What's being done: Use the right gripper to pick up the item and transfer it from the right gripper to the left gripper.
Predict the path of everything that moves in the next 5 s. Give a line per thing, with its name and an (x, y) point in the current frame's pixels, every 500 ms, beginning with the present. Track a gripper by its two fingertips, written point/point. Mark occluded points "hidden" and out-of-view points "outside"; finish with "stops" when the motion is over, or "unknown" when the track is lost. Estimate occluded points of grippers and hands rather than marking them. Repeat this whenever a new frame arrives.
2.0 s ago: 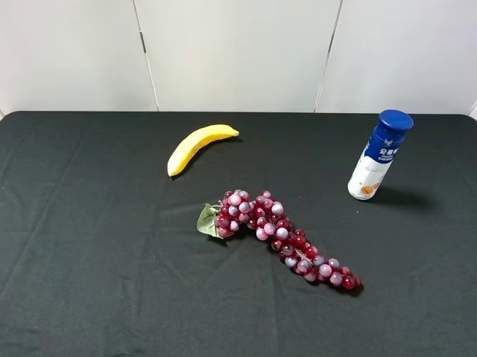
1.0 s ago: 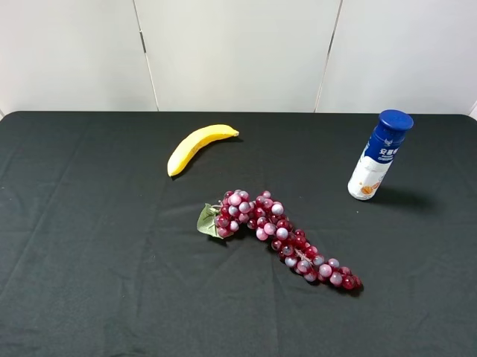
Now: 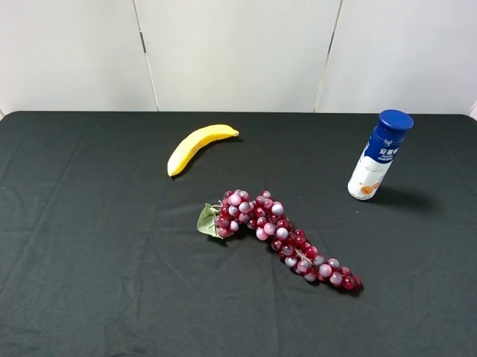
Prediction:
blue and white bottle: (379, 155) (379, 155) (379, 155) (379, 155) (379, 155) (379, 155) (379, 155) (379, 155) (378, 155) (378, 149) (379, 116)
right gripper: outside outside outside outside (374, 125)/(434, 117) (363, 136)/(419, 129) (356, 150)/(409, 142) (361, 151)/(406, 144) (366, 152)/(403, 146) (371, 146)/(401, 142) (372, 113)/(403, 111)

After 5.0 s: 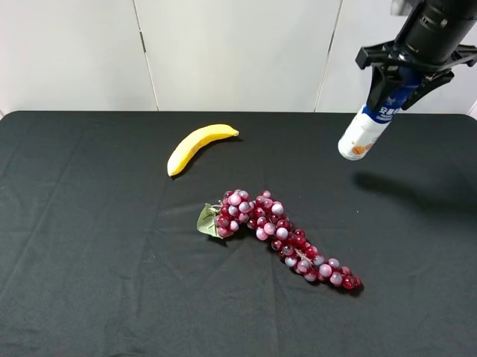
blue and white bottle: (379, 113) (361, 103) (325, 113) (285, 128) (261, 136) (255, 135) (245, 136) (226, 139) (208, 141) (200, 140) (198, 138)
left gripper: outside outside outside outside outside outside outside outside (60, 150)/(103, 212) (98, 140)/(141, 201) (155, 126)/(196, 186)
right gripper: (373, 111)/(403, 109) (356, 100)/(389, 97) (323, 111)/(355, 103) (289, 126)/(318, 113) (266, 134)/(296, 119) (258, 132)/(290, 118) (245, 131)/(280, 119) (224, 126)/(263, 118) (203, 121)/(246, 118) (194, 118)/(239, 116) (190, 115)/(236, 115)

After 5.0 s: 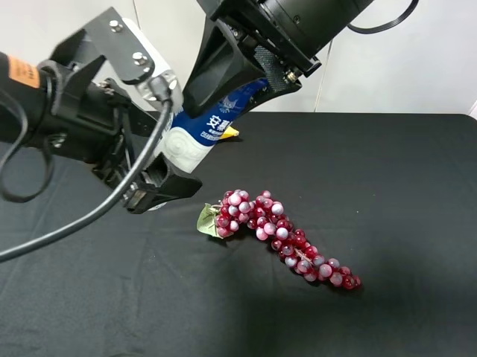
blue and white bottle: (198, 138) (195, 133) (190, 125) (183, 115) stops
left gripper: (160, 125)/(200, 184) (165, 124)/(203, 182) (164, 130)/(196, 180) (165, 135)/(193, 178) stops
right gripper: (190, 115)/(236, 115) (189, 112)/(232, 111) (187, 109)/(231, 111) (189, 114)/(246, 114) (204, 114)/(267, 106) (262, 53)/(325, 48) (297, 16)/(361, 13) outside outside outside outside

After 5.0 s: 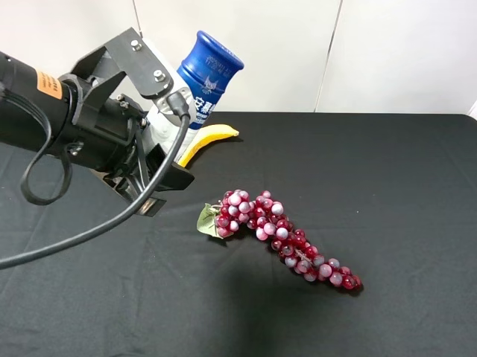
blue and white bottle: (183, 115) (161, 100) (139, 85) (70, 81) (53, 123) (44, 163) (71, 189) (77, 195) (85, 212) stops
left gripper: (165, 135)/(193, 178) (142, 130)/(177, 164) (119, 125)/(162, 150) (48, 121)/(94, 139) (33, 159)/(78, 172) (27, 195)/(70, 204) (52, 219)/(90, 227) (59, 225)/(95, 232) (56, 232)/(107, 230) (50, 232)/(112, 229) (42, 218)/(106, 216)

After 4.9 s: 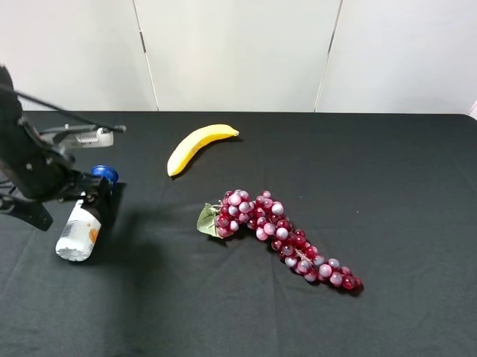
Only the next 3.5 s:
left gripper: (46, 228)/(110, 226) (21, 163)/(90, 162) (0, 100)/(3, 95) outside outside outside outside outside

